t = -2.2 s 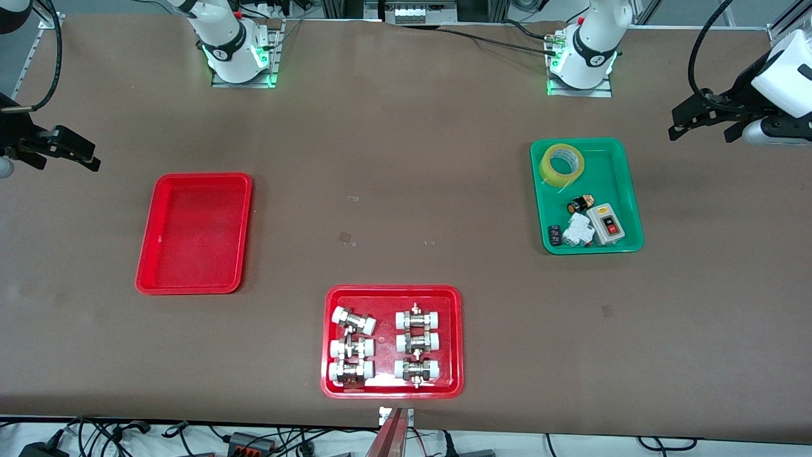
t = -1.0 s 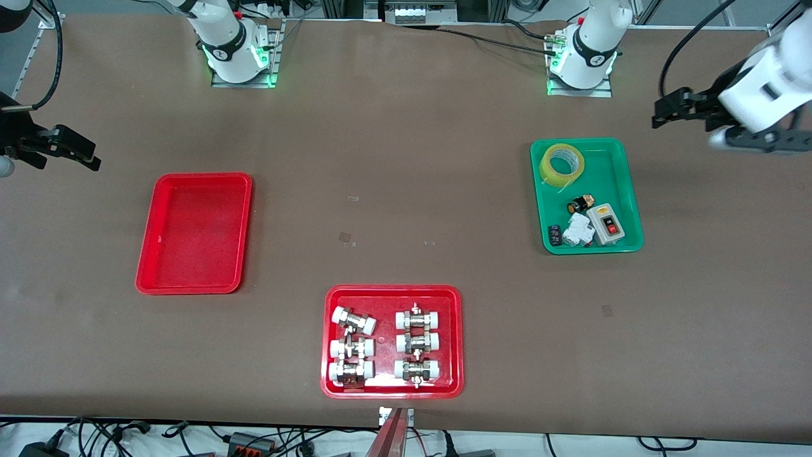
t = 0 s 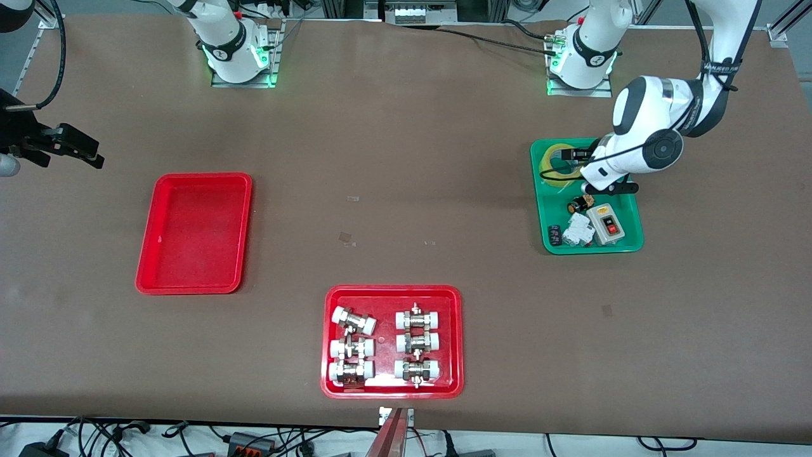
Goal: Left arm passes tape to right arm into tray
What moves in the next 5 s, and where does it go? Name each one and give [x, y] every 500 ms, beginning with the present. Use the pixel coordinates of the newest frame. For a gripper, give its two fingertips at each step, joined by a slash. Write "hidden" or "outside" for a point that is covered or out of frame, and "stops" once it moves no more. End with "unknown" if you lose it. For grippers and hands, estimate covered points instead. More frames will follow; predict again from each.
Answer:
yellow tape roll: [562, 165] [562, 165] [561, 164] [561, 162] [494, 134] [404, 116] [379, 138] stops
robot's left gripper: [567, 156]/[600, 155] [568, 159]/[591, 157] [573, 159]/[581, 159] [584, 164]/[592, 163] [512, 132]/[521, 133] [415, 111]/[424, 113] [397, 136]/[405, 137] stops
robot's right gripper: [49, 163]/[99, 164] [50, 162]/[99, 164] [50, 162]/[100, 164] [50, 162]/[100, 164] [53, 161]/[102, 163] [103, 176]/[148, 174] [197, 176]/[232, 163] [296, 169]/[327, 150] [341, 160]/[371, 141] [348, 150]/[378, 130] [346, 147]/[377, 128]

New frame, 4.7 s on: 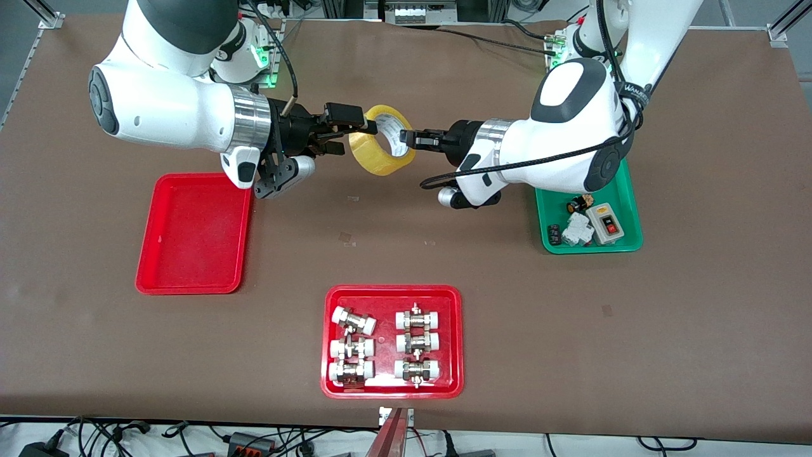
yellow tape roll: [382, 141] [382, 141] [382, 141] [381, 143] [380, 146] [285, 212] [202, 237] [194, 232] [199, 229] stops
robot's left gripper: [401, 136]/[409, 137] [401, 136]/[409, 137] [401, 136]/[409, 137] [401, 136]/[410, 136] [425, 136]/[456, 136] [532, 168]/[568, 168] [604, 174]/[646, 185] [665, 151]/[714, 162] [656, 131]/[711, 140] [675, 137]/[729, 142] [692, 148]/[747, 151]
robot's right gripper: [344, 149]/[375, 129] [349, 144]/[381, 125] [361, 141]/[379, 130] [361, 140]/[379, 130] [358, 145]/[376, 135] [272, 209]/[286, 207] [176, 238]/[182, 239] [178, 229]/[183, 229] [183, 227]/[189, 227] [181, 229]/[193, 228] [175, 234]/[194, 229]

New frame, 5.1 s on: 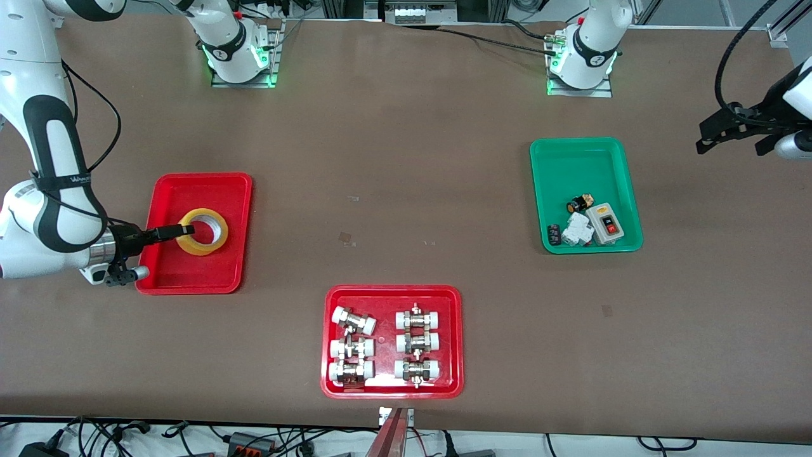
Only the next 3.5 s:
robot's left gripper: [699, 149]/[754, 151] [712, 150]/[767, 150] [713, 152]/[768, 152] stops
robot's right gripper: [171, 235]/[192, 229] [141, 237]/[170, 229] [85, 218]/[128, 217] [38, 198]/[89, 199] [20, 220]/[73, 223] [26, 203]/[79, 206] [47, 177]/[96, 180] [46, 171]/[96, 174]

